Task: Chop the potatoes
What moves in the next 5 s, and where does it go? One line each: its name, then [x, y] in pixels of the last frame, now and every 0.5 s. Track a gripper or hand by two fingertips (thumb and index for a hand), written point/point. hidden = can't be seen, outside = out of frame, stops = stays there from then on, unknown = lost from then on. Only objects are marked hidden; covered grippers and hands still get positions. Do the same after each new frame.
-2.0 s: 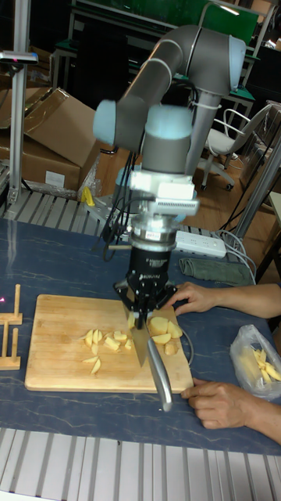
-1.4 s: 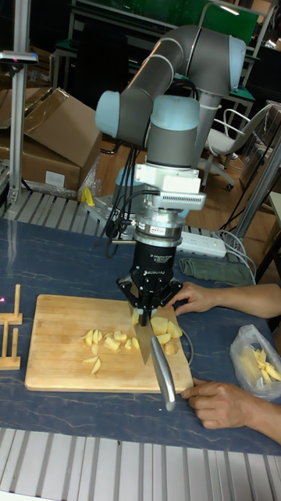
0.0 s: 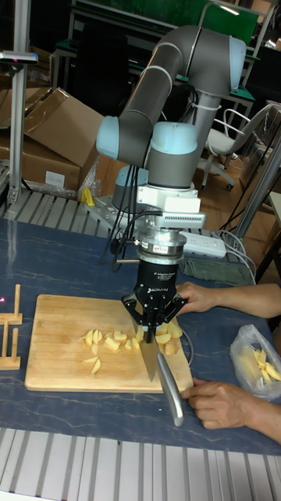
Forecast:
steel cleaver: [156, 362] [155, 363] [155, 364] [155, 365] [154, 366] [153, 363] [149, 352] [145, 342] [142, 342] [139, 344] [135, 346]
small potato slice: [140, 334] [139, 335] [139, 336] [139, 337] [139, 338] [137, 334] [133, 322] [130, 309] [126, 308] [123, 310] [119, 311]
black two-finger gripper: [147, 342]/[150, 342] [146, 343]/[150, 343] [146, 344]/[149, 344] [146, 345]/[149, 345] [146, 347]/[149, 347] [144, 344]/[147, 344] [140, 332]/[144, 332] [137, 320]/[140, 320] [134, 319]/[137, 320] [131, 322]/[134, 322] [127, 323]/[131, 324]
hand on the right: [194, 381]/[182, 395] [194, 381]/[182, 395] [194, 381]/[182, 395] [194, 381]/[182, 395] [194, 381]/[182, 395] [195, 377]/[183, 389] [197, 368]/[187, 375] [199, 358]/[191, 360] [172, 347]/[158, 349] [137, 335]/[115, 339] [111, 326]/[83, 332]

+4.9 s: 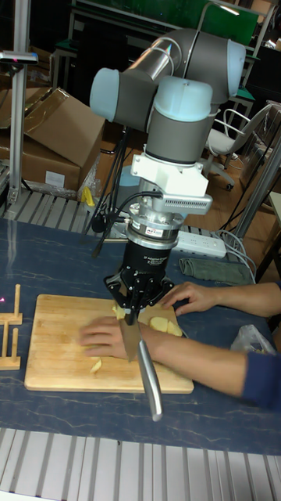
steel cleaver: [136, 346] [130, 343] [125, 340] [121, 337] [120, 334] [119, 332] [119, 329] [116, 326] [110, 323] [105, 319] [102, 316]
chopped potato pieces: [103, 346] [100, 346] [98, 346] [89, 344] [81, 343] [77, 343] [74, 344] stops
small potato slice: [120, 312] [114, 308] [109, 305] [105, 303] [104, 301] [104, 298] [103, 296] [100, 293] [94, 290] [89, 288] [85, 285]
black two-finger gripper: [128, 324]/[132, 324] [123, 321]/[126, 322] [117, 319]/[120, 319] [113, 317]/[117, 317] [112, 315]/[116, 315] [112, 313]/[115, 313] [112, 310]/[115, 311] [108, 308]/[112, 308] [103, 305]/[107, 306] [98, 302]/[102, 303] [95, 300]/[99, 300]
hand on the right: [110, 325]/[81, 331] [115, 330]/[93, 336] [121, 335]/[105, 341] [118, 342]/[101, 349] [113, 343]/[92, 349] [114, 332]/[95, 335] [114, 321]/[98, 321] [123, 320]/[110, 321] [139, 325]/[127, 331] [155, 330]/[145, 340] [163, 337]/[154, 345]

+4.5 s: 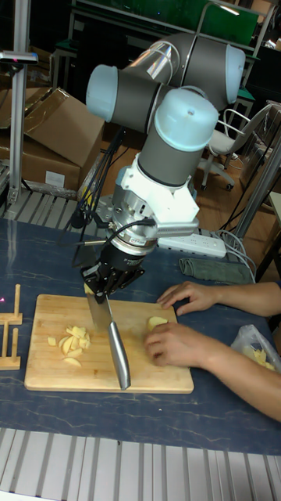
steel cleaver: [105, 319] [102, 316] [99, 312] [98, 311] [98, 311] [98, 309] [98, 306] [98, 306] [97, 306] [106, 312] [115, 318]
small potato slice: [89, 288] [85, 285] [81, 283] [79, 283] [79, 284] [79, 284] hidden hidden hidden hidden [102, 291]
black two-finger gripper: [98, 302]/[102, 303] [95, 300]/[99, 300] [92, 298]/[96, 298] [91, 297]/[94, 297] [90, 298]/[94, 297] [90, 297]/[93, 296] [89, 294]/[93, 293] [89, 294]/[93, 293] [89, 294]/[92, 293] [97, 297]/[101, 297] [106, 301]/[110, 302]
hand on the right: [155, 330]/[145, 340] [163, 337]/[154, 345] [171, 343]/[162, 349] [178, 354]/[167, 361] [182, 367]/[169, 378] [184, 373]/[170, 384] [184, 373]/[170, 384] [184, 373]/[170, 384] [184, 373]/[170, 384] [187, 372]/[169, 383] [190, 370]/[169, 382]

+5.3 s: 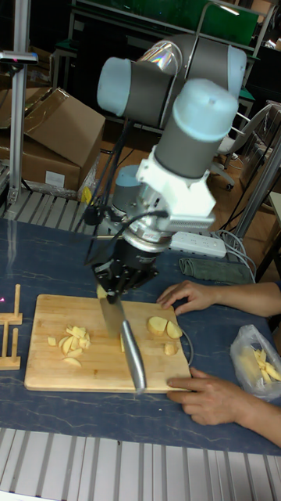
steel cleaver: [118, 320] [133, 330] [148, 340] [160, 347] [162, 345] [165, 343] [167, 340] [171, 337] [173, 335] [172, 332] [172, 330]
potato wedge: [126, 342] [124, 341] [123, 341] [122, 341] [127, 346] [131, 350] [134, 353] [136, 354] stops
small potato slice: [102, 291] [118, 300] [134, 308] [147, 315] [149, 313] [151, 311] [154, 309] [158, 307] stops
black two-finger gripper: [110, 303]/[113, 303] [125, 310]/[128, 311] [140, 318]/[144, 318] [152, 324]/[156, 324] [154, 322]/[158, 322] [156, 320]/[160, 320] [159, 317]/[163, 318] [163, 315]/[167, 315] [165, 313]/[169, 313] [164, 312]/[167, 312] [162, 311]/[166, 311]
hand on the right: [191, 370]/[169, 382] [170, 360]/[151, 370] [150, 351]/[133, 359] [134, 343]/[118, 349] [137, 346]/[120, 351] [141, 348]/[122, 352] [155, 354]/[133, 362] [186, 365]/[156, 385] [202, 368]/[170, 392] [195, 361]/[173, 376] [189, 354]/[175, 361]

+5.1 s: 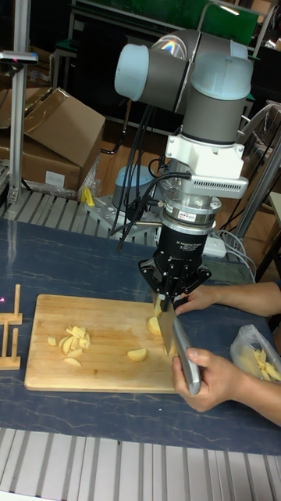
steel cleaver: [172, 329] [170, 329] [168, 328] [168, 329] [169, 329] [170, 328] [169, 329] [168, 329] [166, 327] [164, 326] [164, 325]
small potato slice: [158, 307] [157, 305] [157, 303] [157, 303] hidden hidden hidden hidden hidden [112, 353] [105, 352]
black two-finger gripper: [162, 310]/[166, 311] [161, 310]/[165, 310] [160, 309]/[164, 310] [160, 309]/[164, 310] [161, 309]/[164, 310] [162, 309]/[165, 310] [162, 310]/[165, 310] [159, 310]/[163, 310] [155, 308]/[159, 309] [151, 307]/[155, 308] [151, 306]/[154, 306]
hand on the right: [187, 353]/[176, 358] [170, 353]/[163, 332] [153, 353]/[151, 307] [145, 354]/[144, 321] [143, 350]/[145, 318] [142, 344]/[152, 297] [150, 350]/[153, 302] [153, 354]/[150, 307] [145, 351]/[143, 301] [137, 348]/[135, 295] [125, 348]/[120, 308]

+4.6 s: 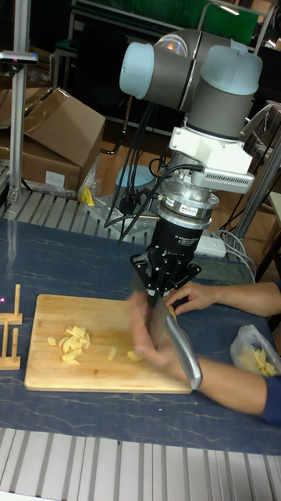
steel cleaver: [164, 325] [164, 324] [164, 324] [164, 323] [164, 323] [164, 324] [162, 325] [160, 326] [156, 331] [154, 336] [155, 342]
potato wedge: [137, 355] hidden hidden hidden hidden hidden hidden [131, 353] [129, 353] stops
small potato slice: [112, 353] [103, 351] [94, 350] [85, 348] [84, 348] [82, 348] [82, 348] [82, 348] [80, 348] stops
black two-finger gripper: [150, 307]/[154, 307] [151, 306]/[154, 306] [152, 305]/[155, 305] [152, 304]/[156, 304] [152, 304]/[156, 305] [152, 305]/[155, 305] [150, 305]/[154, 306] [148, 307]/[152, 307] [146, 311]/[149, 311] [144, 316]/[148, 316] [145, 320]/[148, 321]
hand on the right: [136, 348]/[134, 294] [122, 348]/[117, 311] [109, 348]/[100, 328] [96, 348]/[83, 345] [115, 347]/[103, 345] [135, 346]/[124, 345] [147, 360]/[134, 362] [160, 370]/[144, 376] [177, 371]/[158, 382] [186, 372]/[165, 386] [186, 372]/[165, 386]

